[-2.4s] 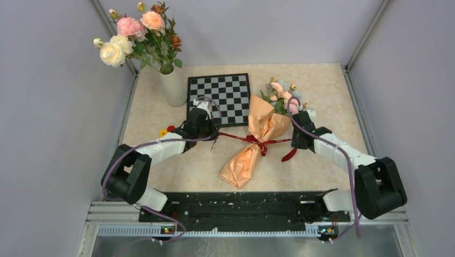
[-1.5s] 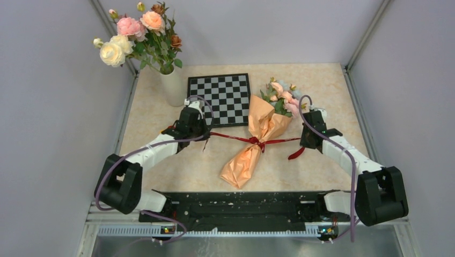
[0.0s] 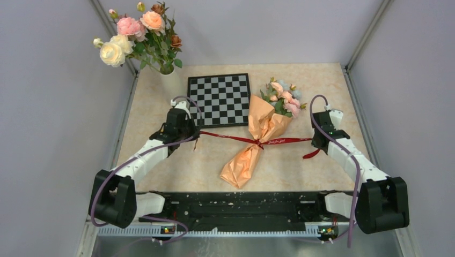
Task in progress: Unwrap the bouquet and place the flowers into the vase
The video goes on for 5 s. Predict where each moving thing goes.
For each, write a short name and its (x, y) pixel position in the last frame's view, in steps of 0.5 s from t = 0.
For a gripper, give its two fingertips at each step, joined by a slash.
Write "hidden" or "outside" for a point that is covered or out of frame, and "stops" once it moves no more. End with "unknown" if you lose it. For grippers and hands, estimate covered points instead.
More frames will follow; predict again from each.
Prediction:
robot's left gripper: (199, 133)/(199, 133) (194, 133)/(194, 133) (188, 132)/(188, 132) (183, 132)/(183, 132) (178, 129)/(178, 129) (165, 135)/(181, 127) (182, 133)/(201, 130) (218, 131)/(234, 137) (229, 136)/(243, 140) (224, 141)/(239, 145) (225, 147)/(238, 150)
robot's right gripper: (323, 144)/(323, 144) (325, 144)/(325, 144) (328, 143)/(328, 143) (334, 144)/(334, 144) (338, 137)/(338, 137) (324, 136)/(338, 144) (306, 127)/(318, 130) (269, 135)/(278, 133) (259, 147)/(267, 144) (256, 142)/(260, 140) (255, 146)/(259, 144)

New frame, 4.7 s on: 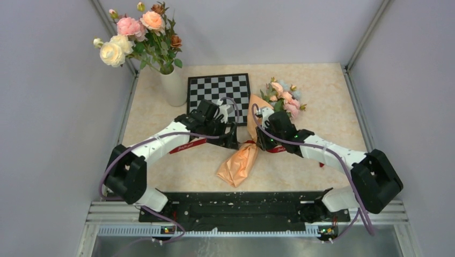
robot's left gripper: (225, 145)/(239, 148) (226, 149)/(238, 152) (228, 153)/(238, 155) (230, 154)/(236, 155) (232, 156)/(235, 156) stops

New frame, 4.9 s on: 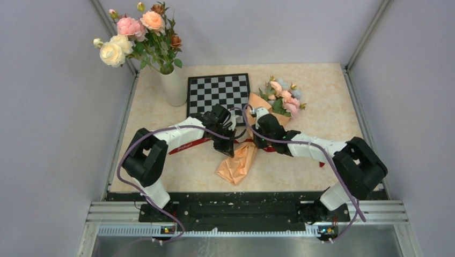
bouquet wrapped in peach paper: (263, 129) (263, 128) (262, 127) (263, 128) (263, 128) (263, 128) (263, 128) (262, 127) (263, 126) (272, 124) (273, 123)
robot's right gripper: (254, 141)/(256, 140) (253, 140)/(255, 139) (258, 139)/(258, 139) (267, 137)/(267, 137) (258, 141)/(261, 140) (255, 141)/(257, 140) (255, 141)/(257, 141) (255, 140)/(257, 140) (256, 138)/(257, 138) (268, 134)/(268, 134) (267, 134)/(267, 134)

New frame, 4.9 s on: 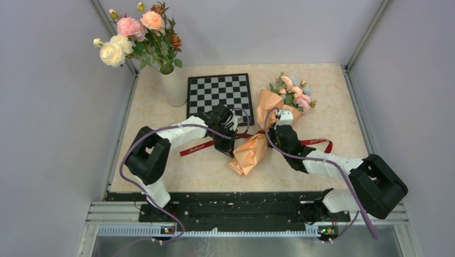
robot's left gripper: (233, 156)/(233, 156) (227, 147)/(236, 149) (236, 147)/(244, 147) (241, 147)/(243, 147) (239, 151)/(239, 151) (239, 152)/(239, 152) (236, 142)/(245, 142) (242, 145)/(253, 147) (249, 150)/(252, 151) (250, 149)/(250, 149) (248, 150)/(248, 150)
robot's right gripper: (267, 133)/(267, 133) (265, 136)/(265, 136) (263, 137)/(263, 137) (262, 137)/(262, 137) (269, 137)/(269, 137) (272, 138)/(272, 138) (267, 140)/(267, 140) (265, 142)/(265, 142) (264, 143)/(264, 143) (268, 141)/(268, 141) (275, 141)/(275, 141)

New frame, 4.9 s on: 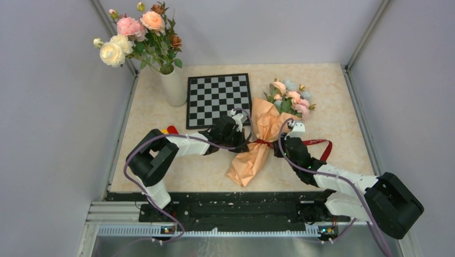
robot's right gripper: (274, 141)/(274, 141) (269, 144)/(274, 144) (263, 146)/(266, 145) (261, 143)/(264, 142) (261, 142)/(261, 142) (262, 141)/(262, 141) (263, 145)/(263, 145) (259, 143)/(261, 142) (258, 144)/(259, 143) (260, 142)/(261, 142) (265, 147)/(265, 147)

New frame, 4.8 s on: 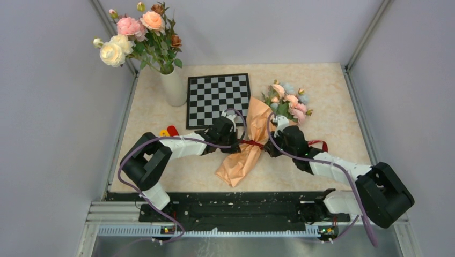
robot's left gripper: (240, 151)/(240, 151) (239, 151)/(239, 151) (231, 148)/(239, 149) (240, 134)/(250, 134) (252, 138)/(260, 136) (253, 141)/(261, 139) (251, 143)/(260, 141) stops

